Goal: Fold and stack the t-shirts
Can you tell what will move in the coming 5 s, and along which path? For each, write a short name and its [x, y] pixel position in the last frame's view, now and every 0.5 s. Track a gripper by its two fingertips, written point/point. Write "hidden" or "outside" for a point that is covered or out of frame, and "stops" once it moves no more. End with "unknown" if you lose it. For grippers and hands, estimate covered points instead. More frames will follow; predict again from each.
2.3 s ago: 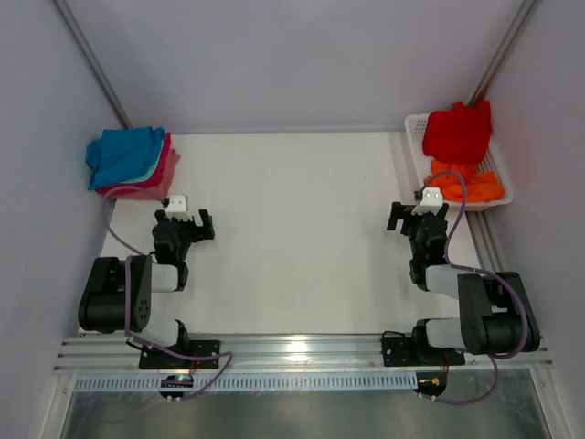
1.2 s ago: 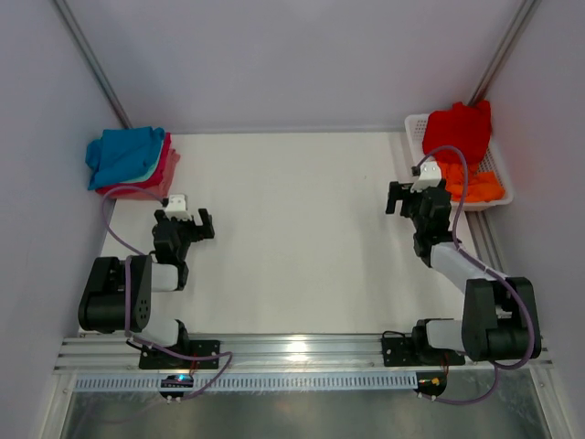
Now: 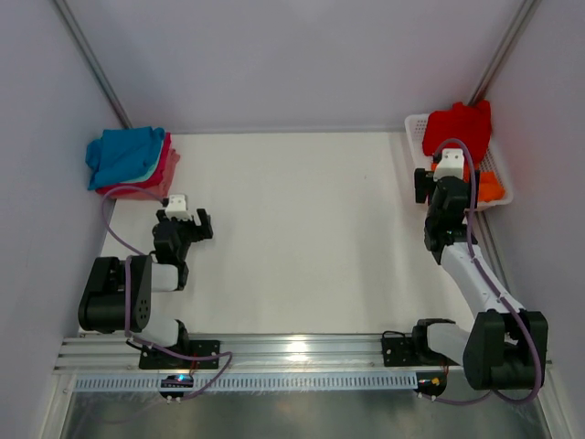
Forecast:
robot's left gripper: [183, 216]/[209, 216] [180, 175]/[210, 178] [230, 160]/[246, 176] [239, 176]/[240, 176] [239, 188]/[239, 188] [226, 198]/[226, 198] [213, 226]/[232, 244] [203, 218]/[226, 235] [194, 214]/[220, 230] [195, 218]/[220, 234] [196, 220]/[221, 235]
robot's right gripper: [431, 184]/[466, 185] [439, 184]/[474, 186] [506, 177]/[510, 178] [481, 178]/[500, 181] [473, 178]/[496, 182] [459, 182]/[491, 187] [448, 192]/[485, 196] [464, 129]/[492, 126] [402, 175]/[422, 169] [404, 180]/[424, 173] [424, 182]/[449, 174]

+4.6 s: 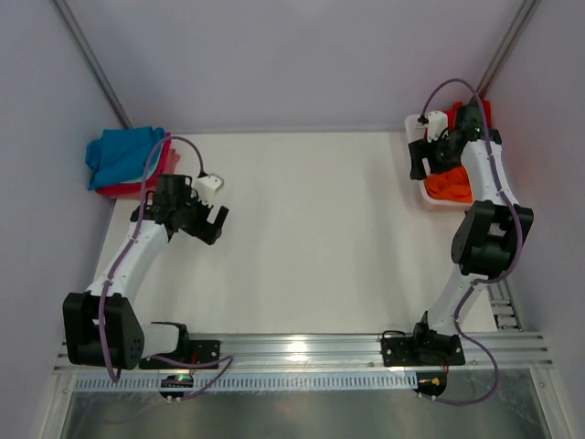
orange t-shirt: [463, 182] [463, 182] [463, 182] [463, 184] [426, 165] [393, 165] [380, 178] [377, 164] [379, 149] [405, 124] [416, 138]
robot's left gripper: [195, 219]/[220, 234] [196, 220]/[221, 235] [196, 221]/[222, 235] [197, 221]/[222, 235] [198, 222]/[223, 236] [199, 223]/[224, 237] [209, 214]/[231, 228] [217, 196]/[238, 210] [223, 196]/[244, 210] [222, 195]/[244, 210] [224, 192]/[246, 206]
robot's right gripper: [411, 178]/[433, 170] [424, 185]/[448, 178] [430, 183]/[438, 181] [434, 179]/[434, 179] [468, 76]/[468, 76] [389, 123]/[389, 123] [370, 133]/[370, 133] [370, 118]/[370, 118] [382, 88]/[382, 88] [437, 41]/[437, 41] [448, 70]/[448, 70]

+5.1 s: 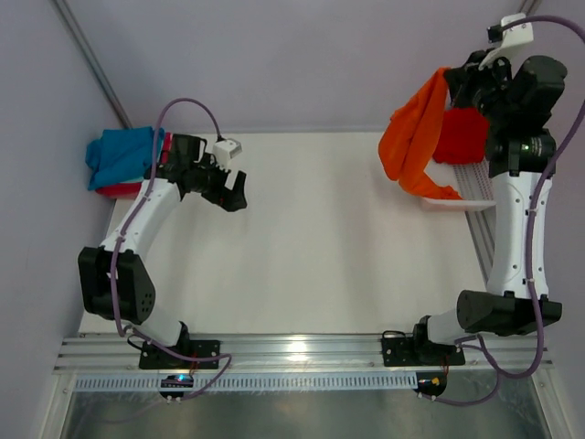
orange t-shirt: [417, 140] [402, 154] [374, 172] [356, 185] [352, 190] [343, 192] [335, 188] [333, 147] [326, 158] [320, 162] [323, 173]
robot's left gripper: [225, 192]/[247, 205] [232, 193]/[253, 207] [240, 189]/[262, 198] [208, 167]/[237, 182] [226, 171]/[250, 191] [268, 195]/[284, 217] [269, 196]/[285, 218] [277, 200]/[290, 223] [280, 208]/[281, 209] [264, 187]/[264, 187] [201, 142]/[232, 155]
robot's right gripper: [446, 72]/[446, 72] [396, 98]/[396, 98] [317, 137]/[317, 137] [301, 152]/[301, 152] [294, 162]/[294, 162] [274, 182]/[274, 182] [283, 143]/[283, 143] [297, 83]/[297, 83] [283, 93]/[283, 93] [285, 97]/[285, 97] [282, 108]/[282, 108]

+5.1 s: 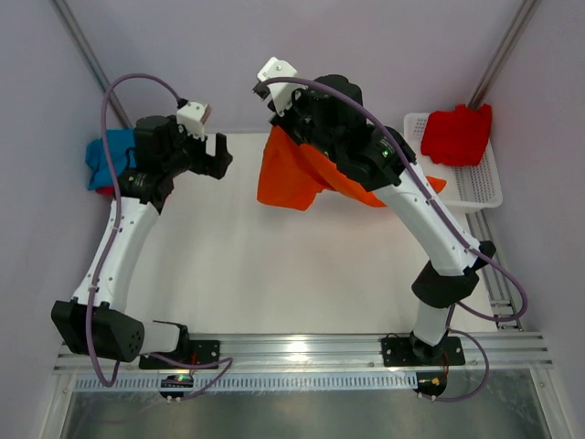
orange t-shirt: [324, 174] [313, 210] [264, 273] [263, 276] [262, 278] [262, 278] [262, 277] [284, 205] [295, 180] [296, 180] [298, 175]
robot's left gripper: [201, 145]/[232, 157] [195, 161]/[227, 172] [196, 167]/[227, 178] [198, 173]/[228, 184] [208, 207]/[231, 226] [208, 218]/[228, 242] [213, 222]/[233, 244] [215, 218]/[236, 236] stops
robot's right gripper: [281, 110]/[281, 110] [224, 195]/[224, 195] [216, 260]/[214, 242] [260, 244]/[270, 216] [304, 237]/[318, 214] [308, 251]/[319, 229] [309, 244]/[309, 244] [289, 132]/[290, 132] [297, 175]/[316, 152] [299, 176]/[320, 152] [290, 209]/[307, 185]

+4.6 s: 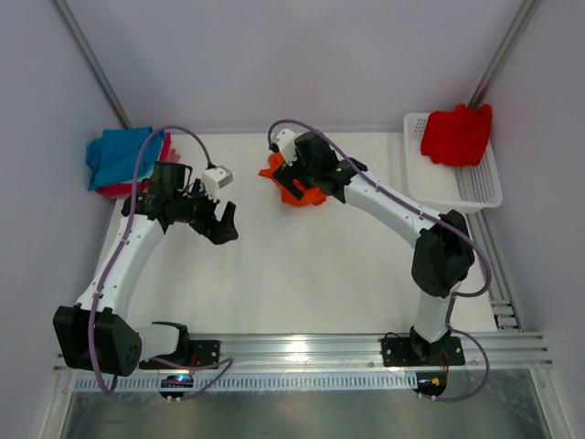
orange t-shirt: [296, 180] [299, 173] [301, 169] [303, 170] [302, 171] [287, 181] [274, 197] [291, 202] [315, 203] [324, 199] [324, 198]
robot's left gripper: [217, 219]/[238, 236] [216, 218]/[238, 234] [216, 218]/[238, 234] [216, 219]/[238, 235] [217, 219]/[239, 235] [217, 220]/[239, 236] [217, 220]/[239, 236] [216, 220]/[239, 236] [217, 215]/[240, 229] [257, 220]/[277, 242] [275, 205]/[296, 226]
robot's right gripper: [293, 185]/[313, 161] [290, 213]/[306, 189] [283, 216]/[298, 193] [283, 215]/[295, 195] [291, 202]/[291, 202] [281, 175]/[281, 175] [265, 152]/[265, 152] [332, 139]/[332, 139] [331, 135]/[331, 135] [330, 124]/[330, 124] [330, 126]/[330, 126]

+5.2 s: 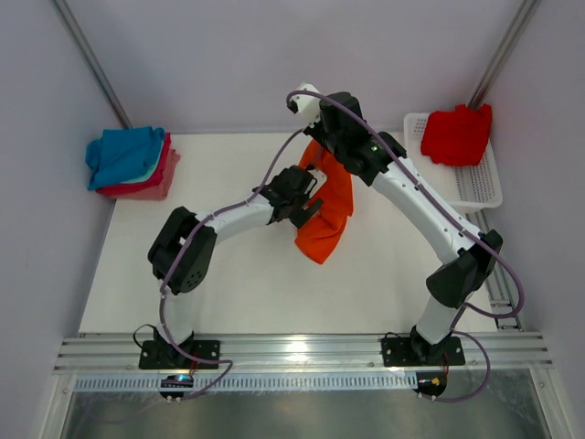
orange t-shirt: [324, 198] [324, 200] [295, 189] [274, 174] [268, 152] [182, 163] [164, 201] [227, 196] [234, 203] [241, 209] [243, 211]
robot's left gripper: [278, 196]/[300, 216] [299, 194]/[299, 194] [232, 151]/[232, 151] [215, 143]/[216, 143] [199, 97]/[199, 97] [112, 70]/[113, 70] [151, 91]/[152, 91] [179, 107]/[179, 107] [213, 126]/[213, 126] [241, 153]/[241, 153] [251, 160]/[252, 160]
robot's right gripper: [331, 127]/[331, 127] [331, 128]/[331, 128] [341, 134]/[341, 134] [335, 146]/[335, 146] [347, 90]/[347, 90] [406, 51]/[406, 51] [332, 111]/[353, 92] [290, 154]/[312, 125] [258, 173]/[271, 144] [252, 165]/[264, 134] [250, 167]/[259, 140]

